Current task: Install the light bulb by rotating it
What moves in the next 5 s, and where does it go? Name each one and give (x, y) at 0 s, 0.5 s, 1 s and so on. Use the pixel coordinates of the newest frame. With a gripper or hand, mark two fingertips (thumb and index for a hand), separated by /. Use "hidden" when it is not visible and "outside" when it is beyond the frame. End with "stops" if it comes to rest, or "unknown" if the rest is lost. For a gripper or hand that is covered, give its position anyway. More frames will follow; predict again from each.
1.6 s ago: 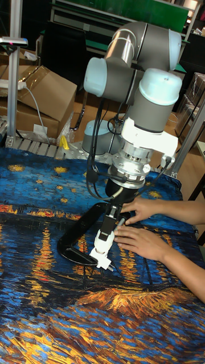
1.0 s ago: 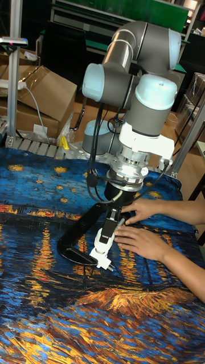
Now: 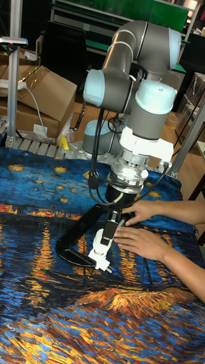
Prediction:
white light bulb: (102, 242) (102, 242) (102, 242) (102, 242) (102, 242) (102, 242) (100, 243) (98, 243) (96, 244) (94, 243) (93, 243)
white plug-in bulb socket: (100, 261) (100, 261) (100, 261) (100, 261) (99, 261) (99, 261) (96, 262) (93, 262) (90, 263) stops
black two-finger gripper: (104, 245)/(108, 234) (104, 246)/(108, 235) (103, 246)/(107, 236) (102, 246)/(107, 237) (101, 246)/(107, 237) (100, 246)/(106, 237) (97, 246)/(105, 238) (92, 247)/(104, 239) (88, 248)/(103, 240) (86, 247)/(103, 239) (83, 247)/(104, 238)
hand on the left: (130, 231)/(117, 229) (130, 231)/(117, 229) (130, 231)/(117, 229) (130, 231)/(117, 229) (130, 231)/(116, 229) (130, 231)/(116, 229) (130, 232)/(116, 230) (130, 233)/(116, 232) stops
hand on the right: (126, 225)/(120, 212) (126, 225)/(120, 212) (126, 225)/(120, 213) (126, 225)/(120, 213) (126, 225)/(120, 213) (127, 225)/(120, 214) (129, 226)/(120, 215) (131, 228)/(121, 218) (133, 230)/(122, 220) stops

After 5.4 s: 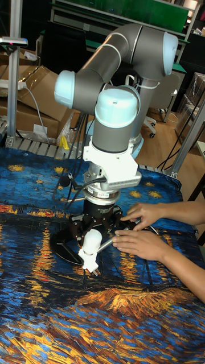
black two-finger gripper: (80, 246)/(105, 237) (81, 240)/(106, 230) (82, 238)/(105, 227) (86, 241)/(102, 228) (88, 243)/(100, 229) (88, 245)/(99, 233) (88, 247)/(98, 235) (89, 247)/(97, 236) (90, 248)/(96, 237) stops
hand on the left: (130, 234)/(115, 232) (130, 234)/(115, 232) (128, 235)/(114, 235) (123, 239)/(111, 243) (120, 243)/(109, 248) (119, 246)/(108, 251) (120, 246)/(109, 251) (125, 241)/(114, 244) (131, 236)/(119, 236) (135, 232)/(123, 230) (135, 232)/(123, 230)

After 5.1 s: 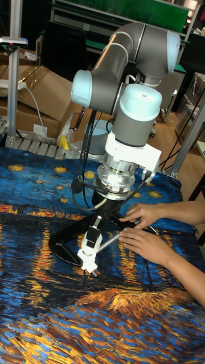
white light bulb: (92, 243) (91, 243) (91, 243) (91, 243) (90, 242) (90, 242) (89, 241) (88, 241) stops
white plug-in bulb socket: (88, 262) (88, 262) (87, 262) (87, 262) (86, 262) (86, 262) (85, 261) (84, 261) stops
black two-finger gripper: (90, 248)/(96, 238) (89, 247)/(96, 237) (89, 246)/(97, 237) (87, 246)/(98, 237) (85, 245)/(98, 237) (83, 245)/(99, 237) (79, 242)/(100, 235) (75, 239)/(102, 233) (70, 236)/(103, 231) (70, 235)/(98, 226) (74, 237)/(97, 226)

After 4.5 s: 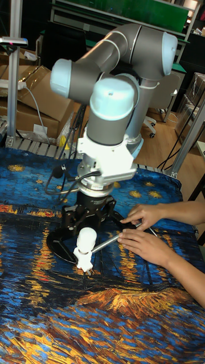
black two-finger gripper: (70, 235)/(98, 226) (74, 237)/(97, 226) (78, 238)/(95, 225) (81, 240)/(93, 226) (83, 242)/(92, 230) (85, 245)/(91, 234) (85, 244)/(91, 234) (84, 244)/(92, 235) (84, 244)/(94, 235) (83, 244)/(95, 235) (82, 246)/(97, 238)

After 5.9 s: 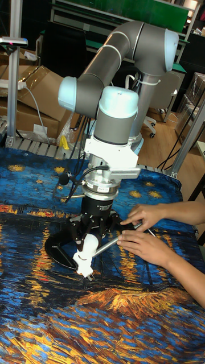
white light bulb: (88, 247) (86, 245) stops
black two-finger gripper: (79, 251)/(99, 245) (72, 244)/(99, 236) (69, 238)/(99, 229) (72, 232)/(99, 222) (76, 234)/(97, 221) (79, 239)/(93, 225) (81, 243)/(91, 229) (82, 247)/(90, 232) (81, 247)/(89, 236) (81, 247)/(89, 238) (80, 247)/(90, 238)
hand on the left: (135, 234)/(122, 232) (140, 238)/(125, 236) (143, 240)/(127, 238) outside outside outside outside outside outside outside outside
hand on the right: (136, 231)/(120, 223) (147, 224)/(134, 217) (154, 220)/(142, 213) outside outside outside outside outside outside outside outside

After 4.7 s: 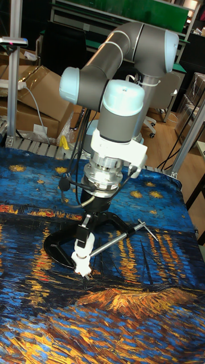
black C-clamp: (90, 239) (90, 239) (91, 239) (92, 239) (93, 240) (93, 240) stops
black two-finger gripper: (80, 247)/(89, 238) (80, 247)/(91, 238) (79, 247)/(92, 238) (76, 246)/(93, 239) (74, 244)/(94, 237) (72, 242)/(94, 233) (70, 239)/(95, 230) (74, 241)/(94, 229) (79, 243)/(93, 228) (80, 244)/(91, 230) (79, 246)/(89, 233)

